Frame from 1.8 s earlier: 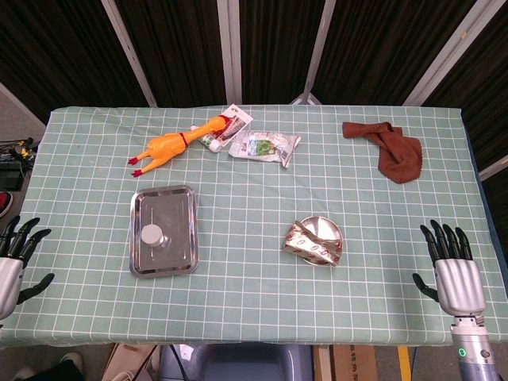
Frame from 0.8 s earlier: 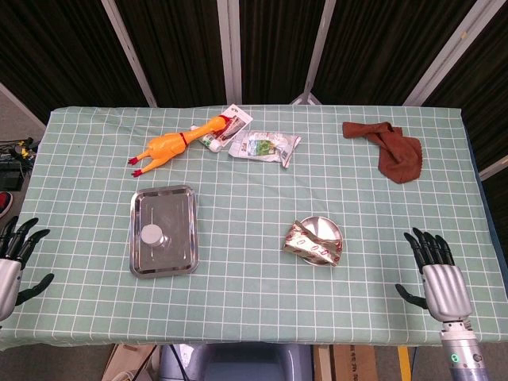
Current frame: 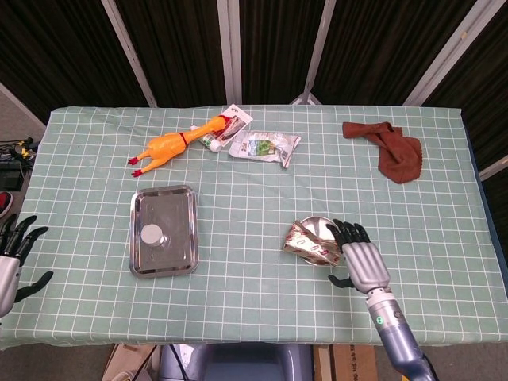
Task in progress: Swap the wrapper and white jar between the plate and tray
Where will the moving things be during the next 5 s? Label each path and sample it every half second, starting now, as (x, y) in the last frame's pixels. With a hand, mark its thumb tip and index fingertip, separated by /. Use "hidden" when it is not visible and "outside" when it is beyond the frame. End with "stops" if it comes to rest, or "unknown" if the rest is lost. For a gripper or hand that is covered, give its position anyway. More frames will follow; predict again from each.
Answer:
gold and red foil wrapper: (313, 244) (313, 244) (312, 245) (310, 244) (299, 237) (259, 216) (234, 211) (239, 213) stops
left robot hand: (52, 273)/(47, 229) (46, 271)/(40, 225) (44, 270)/(38, 226) (43, 269)/(37, 227) (41, 269)/(35, 229) (40, 268)/(34, 228) (37, 265)/(30, 225) (36, 264)/(28, 224) (56, 267)/(51, 224) (106, 262)/(113, 218) (136, 259)/(146, 215)
right robot hand: (330, 277)/(328, 225) (299, 268)/(295, 220) (304, 263)/(303, 226) (308, 257)/(309, 231) (302, 246)/(302, 227) (265, 226)/(264, 208) (238, 221)/(236, 203) (244, 226)/(240, 200) (274, 237)/(268, 186) (368, 252)/(374, 195) (420, 281)/(440, 227)

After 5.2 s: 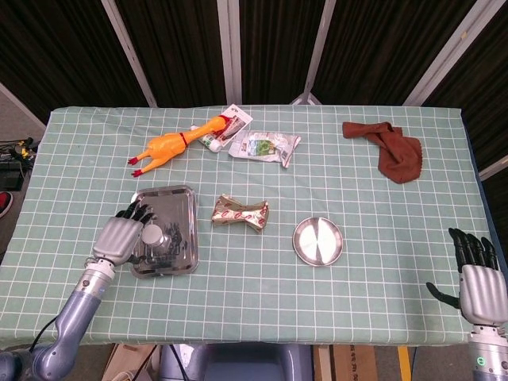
small white jar: (152, 235) (152, 235) (152, 235) (153, 239) (157, 240) (186, 240) (219, 250) (227, 255) stops
left robot hand: (144, 258)/(153, 214) (147, 257)/(156, 216) (151, 256)/(162, 218) (151, 255)/(163, 224) (155, 254)/(165, 227) (187, 253)/(196, 228) (218, 262)/(230, 239) (223, 269)/(239, 236) (218, 255)/(234, 221) (225, 236)/(238, 200) (224, 232)/(235, 195)
right robot hand: (428, 284)/(450, 230) (429, 283)/(452, 229) (427, 282)/(452, 229) (427, 281)/(454, 229) (428, 280)/(456, 229) (429, 279)/(459, 229) (432, 279)/(463, 228) stops

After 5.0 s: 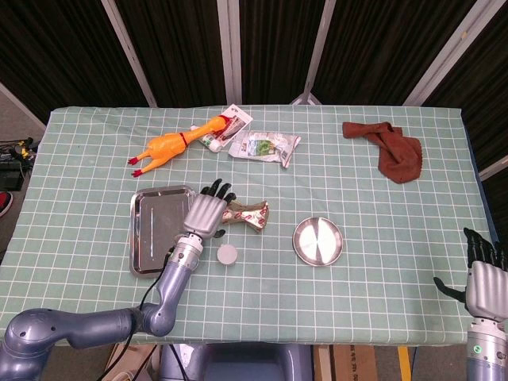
gold and red foil wrapper: (240, 213) (240, 213) (240, 213) (242, 214) (245, 215) (240, 206) (155, 212) (139, 222) (148, 229) (154, 233) (154, 234)
left robot hand: (224, 232)/(235, 195) (229, 235)/(240, 200) (231, 230)/(242, 202) (233, 225)/(245, 202) (235, 225)/(248, 202) (230, 216)/(242, 193) (141, 221)/(152, 198) (124, 230)/(134, 209) (137, 237)/(146, 215) (147, 245)/(155, 217) (136, 252)/(144, 215)
right robot hand: (436, 279)/(465, 229) (436, 279)/(466, 230) (435, 280)/(464, 231) (433, 281)/(462, 232) (433, 281)/(462, 232) (433, 281)/(463, 232) (429, 283)/(456, 233) stops

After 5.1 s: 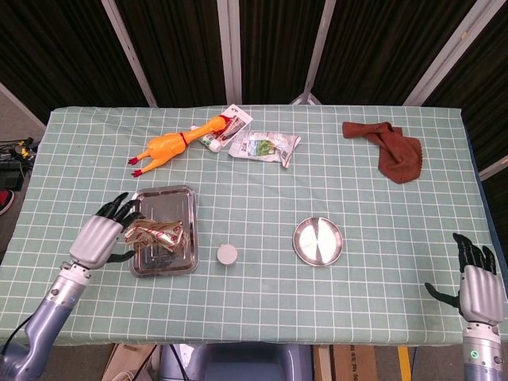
small white jar: (227, 255) (227, 255) (227, 255) (227, 255) (227, 255) (227, 255) (228, 255) (243, 244) (279, 219) (324, 221) (322, 233)
left robot hand: (133, 253)/(141, 214) (60, 267)/(59, 225) (54, 262)/(48, 219) (48, 256)/(39, 214) (46, 254)/(36, 212) (45, 253)/(33, 211) (46, 252)/(31, 210) (46, 253)/(32, 210) stops
right robot hand: (426, 284)/(454, 234) (393, 294)/(403, 240) (309, 291)/(296, 237) (251, 282)/(235, 230) (233, 275)/(220, 231) (227, 274)/(217, 239) (226, 269)/(221, 242) (241, 257)/(238, 232) (274, 233)/(274, 206) (320, 233)/(320, 207) (318, 245)/(317, 219)

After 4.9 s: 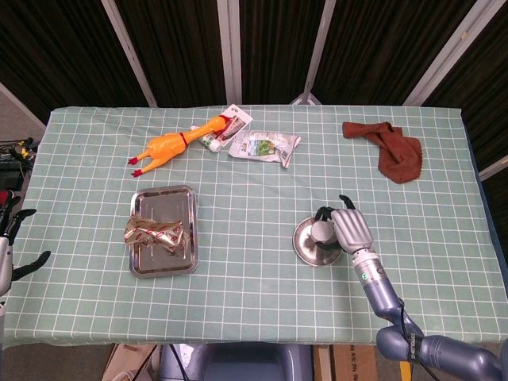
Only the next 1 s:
right robot hand: (317, 244)/(317, 218) (319, 248)/(317, 224) (339, 248)/(338, 208)

